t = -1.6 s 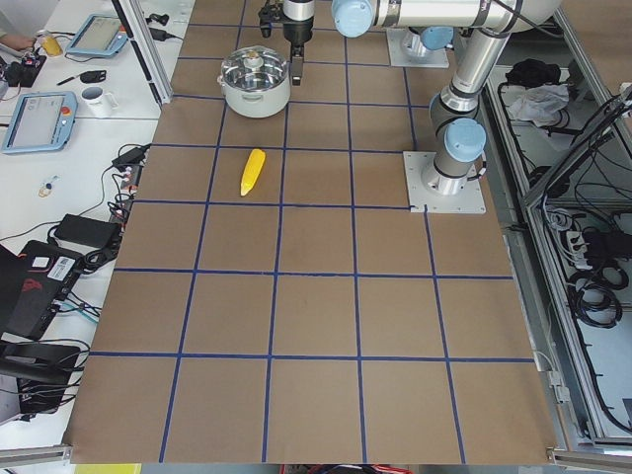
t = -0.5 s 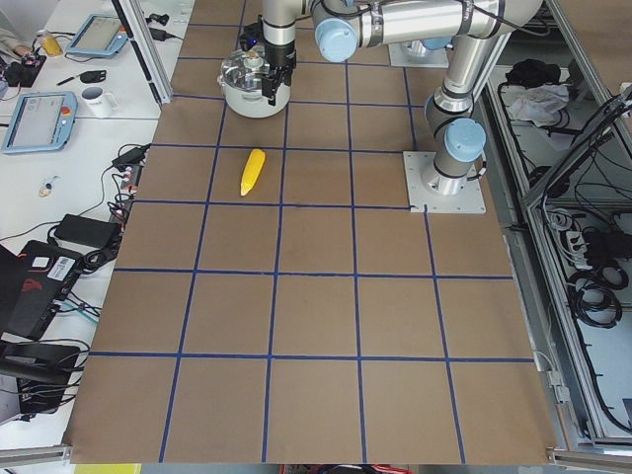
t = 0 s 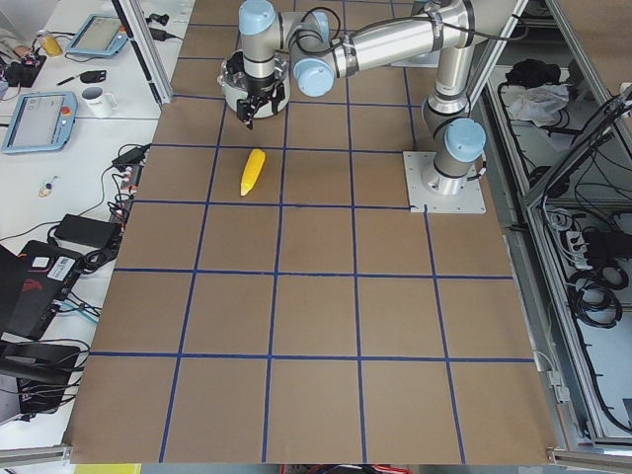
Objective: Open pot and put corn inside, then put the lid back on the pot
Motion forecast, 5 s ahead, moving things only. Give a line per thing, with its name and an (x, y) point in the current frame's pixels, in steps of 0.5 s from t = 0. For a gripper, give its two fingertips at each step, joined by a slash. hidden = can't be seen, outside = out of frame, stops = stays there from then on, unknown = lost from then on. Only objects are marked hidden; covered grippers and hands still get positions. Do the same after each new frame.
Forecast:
yellow corn cob: (253, 171) (253, 171) (253, 171) (253, 171) (253, 171) (252, 171) (251, 171) (246, 160) (245, 148) (246, 126) (247, 101)
robot's left gripper: (251, 130)/(273, 117) (235, 158)/(261, 148) (230, 171)/(256, 165) (230, 174)/(256, 172) (234, 175)/(259, 174) (237, 177)/(262, 176) (244, 178)/(258, 177) (241, 168)/(253, 168) (241, 153)/(250, 153) (240, 143)/(250, 143) (242, 112)/(251, 112)
robot's right gripper: outside outside outside outside (255, 8)/outside (248, 47)/(252, 32) (249, 59)/(252, 44) (250, 64)/(252, 50) (251, 65)/(253, 55) (248, 59)/(249, 51) (257, 25)/(258, 17)

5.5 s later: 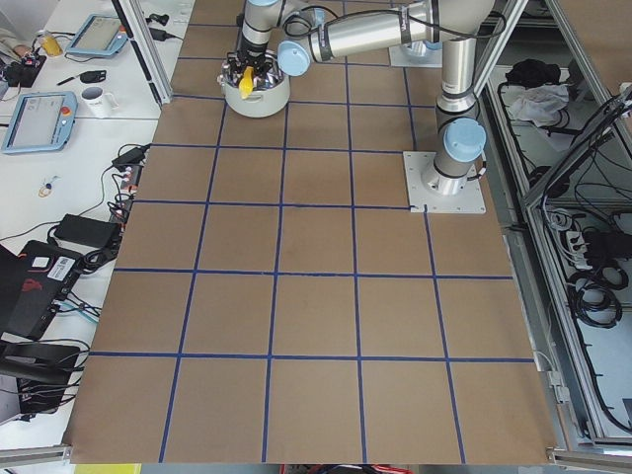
yellow corn cob: (248, 78) (251, 69) (254, 65) (256, 70) (257, 75) stops
robot's left gripper: (241, 81)/(250, 82) (245, 62)/(253, 64) (249, 70)/(258, 72) (249, 72)/(261, 72) (242, 62)/(266, 63) (241, 61)/(265, 57) (237, 82)/(257, 69) (262, 80)/(268, 59) (281, 86)/(282, 66) (287, 86)/(288, 66) (290, 93)/(289, 72)
robot's right gripper: outside outside outside outside outside outside (257, 26)/(258, 18) (252, 58)/(253, 50) (251, 64)/(251, 55) stops

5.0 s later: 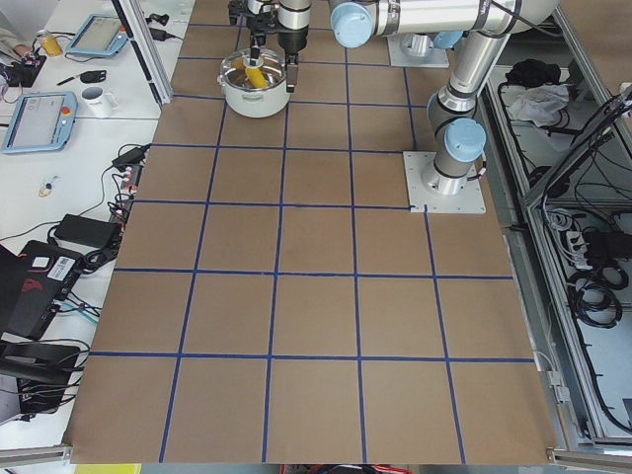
robot's right gripper: (252, 66)/(252, 57) (252, 64)/(252, 56) (252, 63)/(252, 55) (252, 64)/(252, 55) (251, 63)/(251, 55) (252, 65)/(252, 56) (252, 65)/(252, 56) (252, 64)/(252, 56) (252, 65)/(253, 54) (261, 39)/(261, 23) outside

